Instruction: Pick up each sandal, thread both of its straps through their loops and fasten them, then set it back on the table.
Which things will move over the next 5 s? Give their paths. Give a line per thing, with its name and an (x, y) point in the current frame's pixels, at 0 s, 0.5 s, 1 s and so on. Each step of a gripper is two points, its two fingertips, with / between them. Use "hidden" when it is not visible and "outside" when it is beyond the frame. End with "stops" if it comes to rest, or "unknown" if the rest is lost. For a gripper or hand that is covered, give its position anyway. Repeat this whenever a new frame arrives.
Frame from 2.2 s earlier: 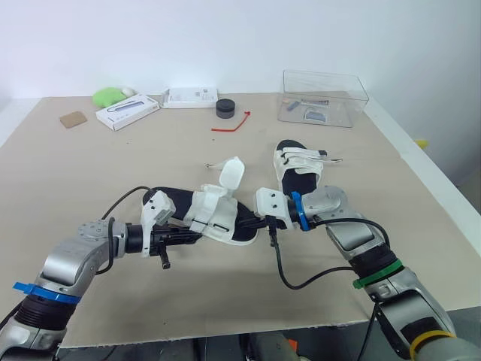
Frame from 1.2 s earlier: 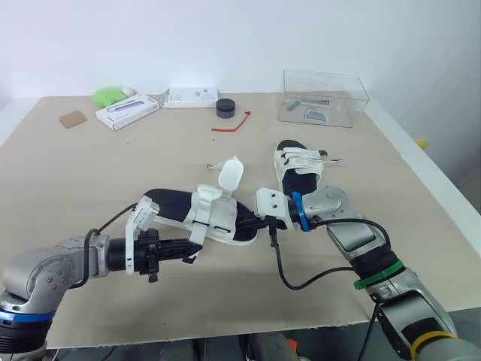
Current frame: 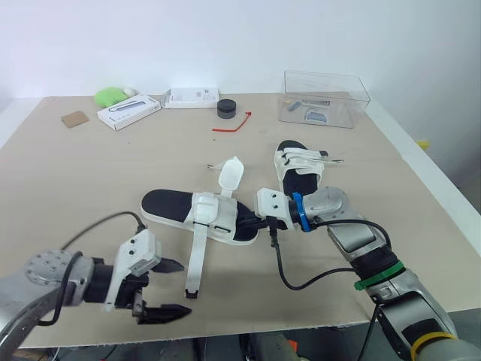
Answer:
left gripper: (192, 311)/(185, 269) (180, 276)/(191, 236) (194, 280)/(212, 250) (196, 264)/(212, 239) (204, 228)/(212, 211) (211, 192)/(211, 184) (216, 174)/(212, 171) (216, 182)/(212, 179) (213, 186)/(205, 179) (205, 198)/(195, 187) (203, 207)/(192, 196)

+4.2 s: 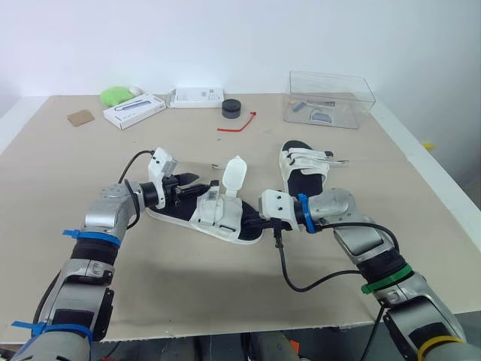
black and white sandal: (207, 210) (205, 216) (203, 218) (200, 219) (200, 219) (200, 219) (200, 219) (200, 219) (200, 219) (200, 221) (199, 226)
left gripper: (211, 187)/(200, 177) (202, 206)/(191, 193) (210, 200)/(198, 191) (226, 183)/(213, 180) (240, 159)/(226, 159) (241, 146)/(232, 149) (245, 148)/(239, 149) (240, 151)/(235, 151) (230, 171)/(230, 169) (224, 188)/(227, 184) (225, 183)/(229, 173)

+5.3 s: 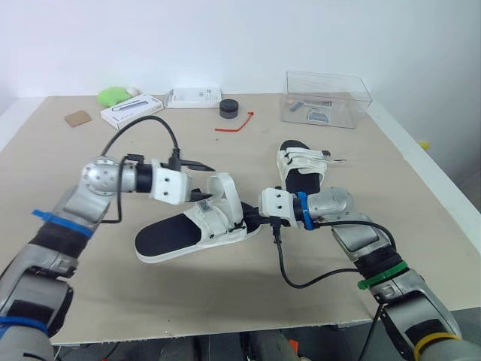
black and white sandal: (199, 226) (199, 226) (201, 224) (205, 220) stops
left gripper: (213, 196)/(216, 170) (216, 239)/(213, 224) (229, 239)/(218, 226) (230, 232)/(221, 219) (235, 227)/(228, 217) (240, 221)/(235, 215) (242, 217)/(238, 214) (239, 217)/(235, 214) (243, 217)/(239, 215) (242, 220)/(238, 217) (243, 205)/(239, 204)

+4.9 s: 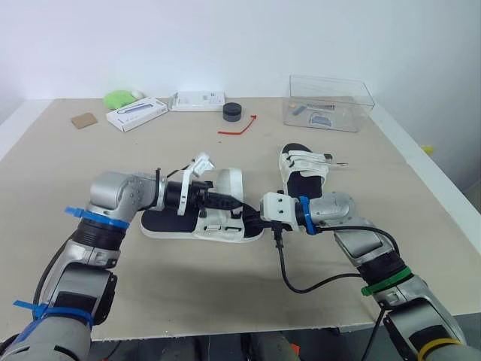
left gripper: (243, 204)/(239, 202) (242, 212)/(238, 210) (241, 220)/(238, 218) (241, 225)/(237, 223) (241, 231)/(237, 228) (244, 218)/(236, 207) (253, 201)/(238, 186) (244, 206)/(234, 198) (244, 204)/(233, 193) (248, 207)/(235, 194) (247, 214)/(232, 193)

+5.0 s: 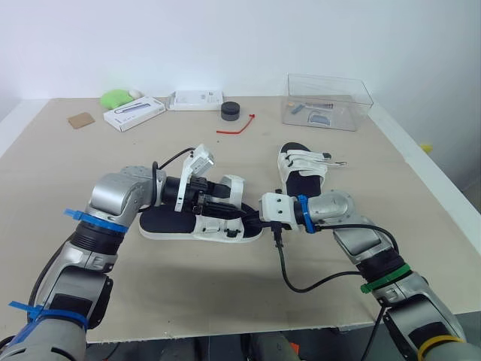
left gripper: (247, 214)/(232, 193) (249, 221)/(234, 198) (245, 222)/(236, 208) (242, 223)/(237, 218) (232, 220)/(230, 203) (215, 269)/(210, 251) (224, 263)/(217, 246) (233, 257)/(224, 240) (238, 251)/(235, 247) (236, 284)/(233, 281) (215, 303)/(213, 278)

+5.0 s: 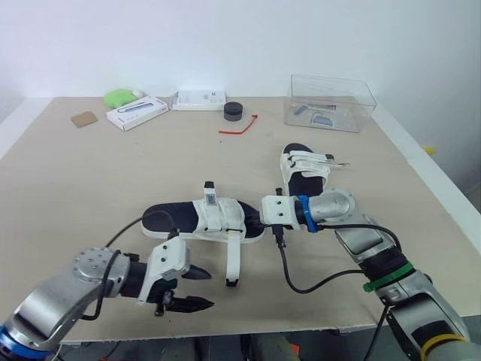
left gripper: (215, 303)/(213, 278) (221, 251)/(236, 230) (236, 268)/(253, 252) (242, 245)/(245, 238) (240, 204)/(237, 202) (236, 196)/(232, 193) (226, 189)/(219, 178) (247, 184)/(243, 183) (235, 195)/(232, 193) (203, 151)/(200, 150) (200, 193)/(197, 173)
right gripper: (247, 223)/(247, 218) (247, 223)/(246, 218) (249, 223)/(248, 219) (249, 223)/(248, 219) (249, 223)/(248, 219) (249, 223)/(248, 219) (250, 223)/(250, 219) (250, 223)/(250, 219) (252, 224)/(251, 220) (253, 223)/(252, 218) (270, 226)/(272, 206)

